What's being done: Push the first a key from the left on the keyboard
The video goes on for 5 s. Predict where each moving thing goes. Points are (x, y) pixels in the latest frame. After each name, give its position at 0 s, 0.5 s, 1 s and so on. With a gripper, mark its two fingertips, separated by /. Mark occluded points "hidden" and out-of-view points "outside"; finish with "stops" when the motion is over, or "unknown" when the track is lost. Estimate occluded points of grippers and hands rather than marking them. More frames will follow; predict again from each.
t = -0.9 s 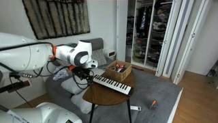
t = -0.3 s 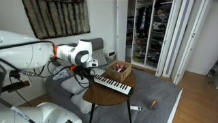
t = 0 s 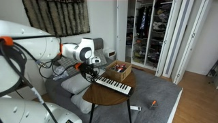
gripper: (94, 81)/(86, 78) (98, 79)/(90, 76) (99, 76)/(91, 75) (97, 77)/(94, 76) (95, 79)/(95, 79) (96, 79)/(96, 79) (97, 80)/(96, 80) (97, 80)/(97, 80) (97, 81)/(97, 81) (97, 81)/(97, 81) (97, 78)/(97, 78)

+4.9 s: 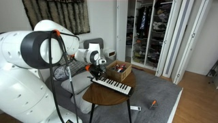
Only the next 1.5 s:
gripper: (97, 80)/(97, 80) (98, 74)/(96, 74) (99, 70)/(93, 69) (100, 68)/(92, 66)

